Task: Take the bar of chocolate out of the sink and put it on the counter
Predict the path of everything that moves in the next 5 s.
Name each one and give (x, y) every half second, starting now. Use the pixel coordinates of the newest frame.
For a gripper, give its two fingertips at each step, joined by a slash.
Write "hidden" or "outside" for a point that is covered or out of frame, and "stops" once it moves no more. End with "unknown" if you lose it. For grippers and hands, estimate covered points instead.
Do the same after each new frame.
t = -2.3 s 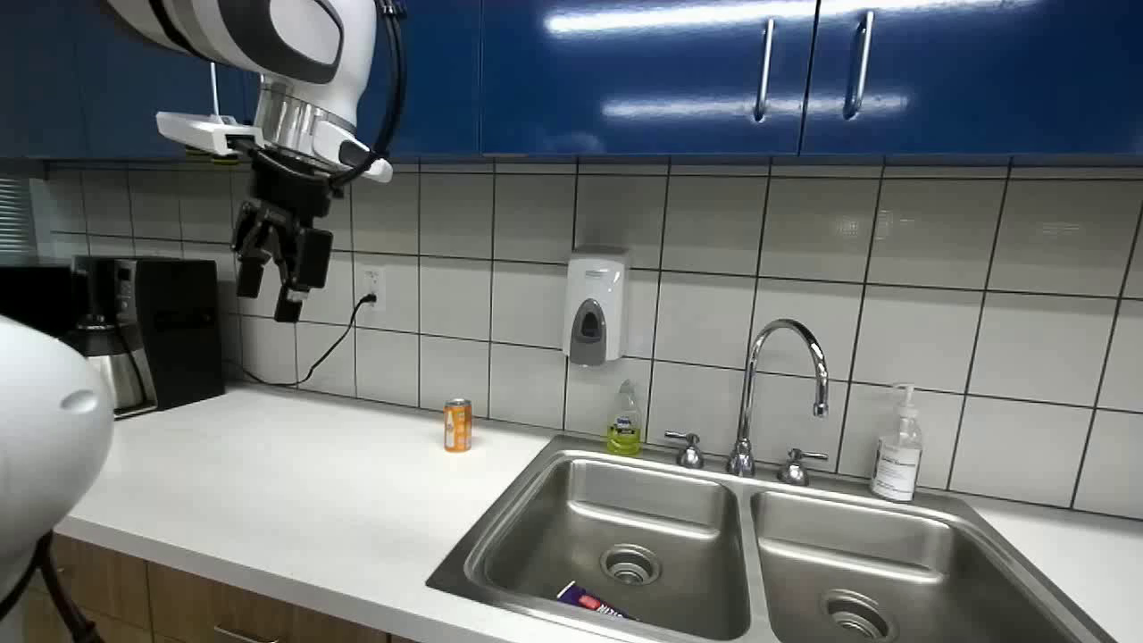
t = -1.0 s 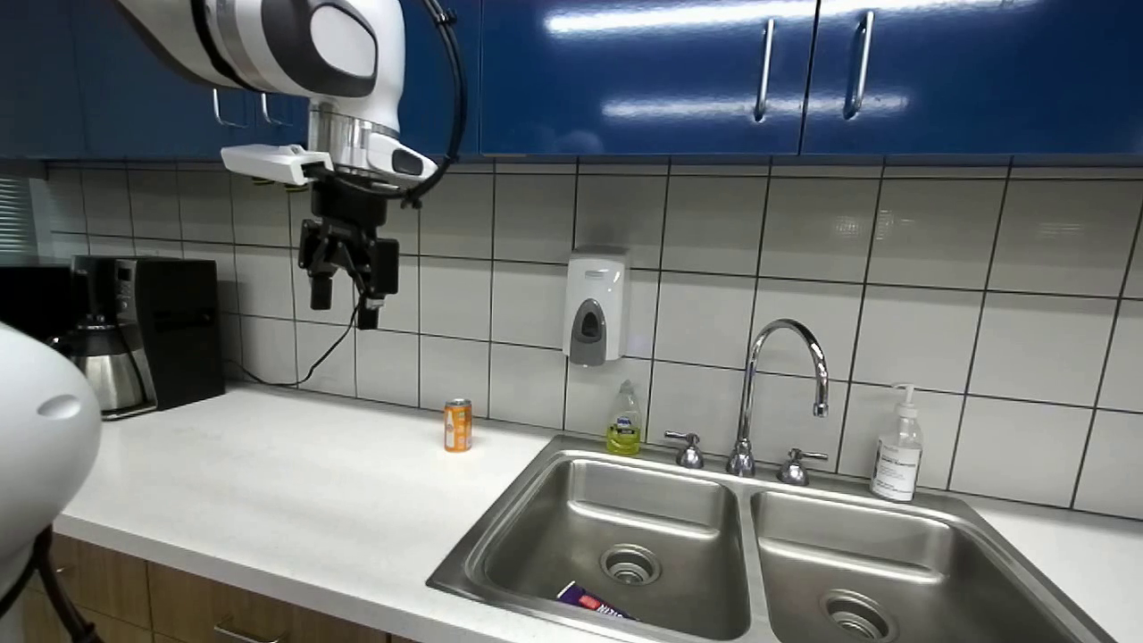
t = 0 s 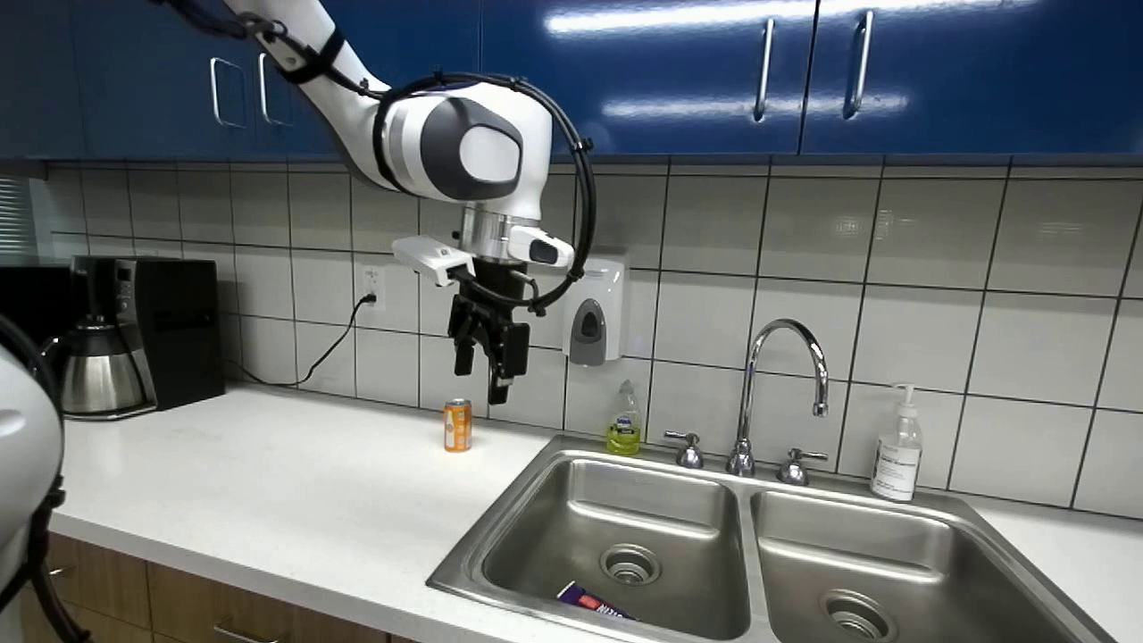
gripper: (500, 403)/(463, 377) (553, 434)/(515, 409) (588, 470)/(547, 449) (597, 514)/(554, 492) (602, 551)/(558, 529) (616, 582)/(571, 559) (623, 602)/(577, 578) (623, 602)/(577, 578) (622, 602)/(576, 578) (616, 607)/(573, 580) (600, 612)/(570, 577)

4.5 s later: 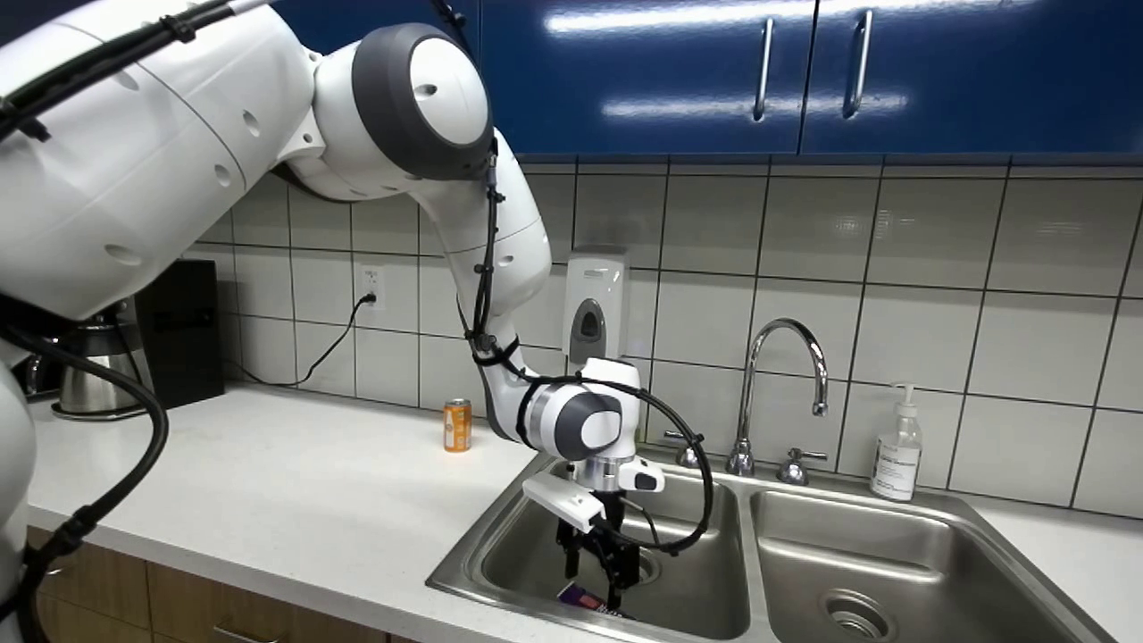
gripper: (615, 607)/(572, 580) (600, 612)/(570, 576) (597, 611)/(583, 570) (597, 610)/(600, 569) (593, 625)/(603, 585) (589, 630)/(604, 591) (589, 632)/(606, 593) (594, 635)/(611, 596) (598, 636)/(610, 608) (603, 625)/(609, 611) (603, 618)/(609, 603)

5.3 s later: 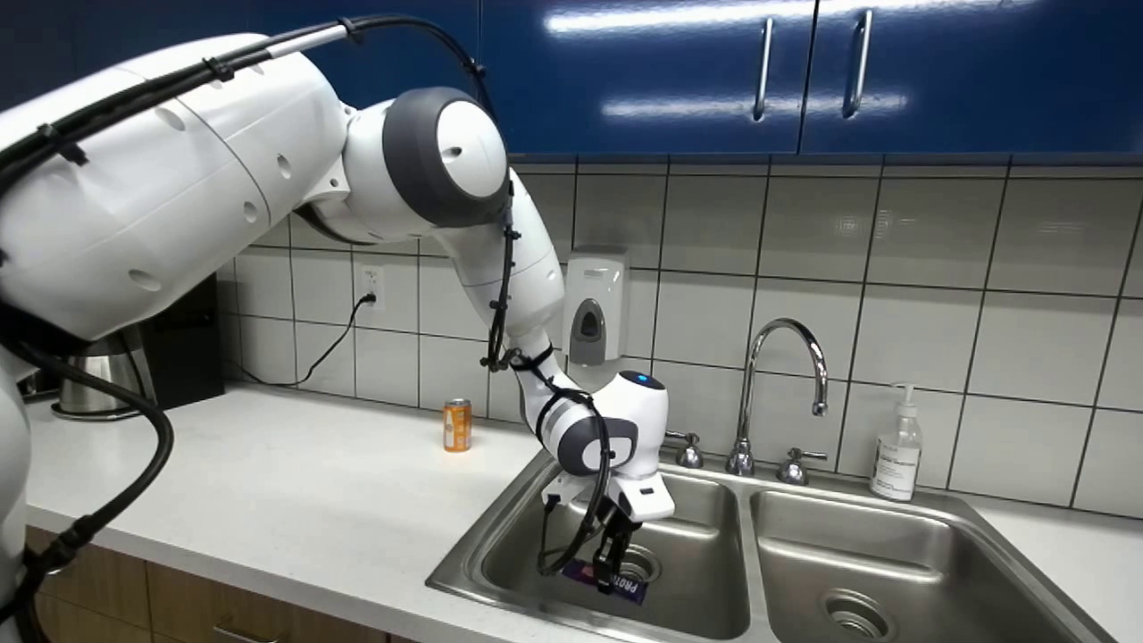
purple chocolate bar: (605, 581) (607, 529) (585, 511) (550, 504) (498, 503) (452, 507) (427, 516) (409, 524) stops
gripper: (606, 594)/(612, 580) (610, 541)/(615, 528) (593, 523)/(592, 509) (560, 515)/(552, 504) (511, 509)/(498, 502) (459, 507)/(442, 502) (432, 511)/(413, 508) (423, 522)/(404, 520) (420, 530)/(397, 527) (434, 526)/(383, 518) (437, 508)/(387, 499)

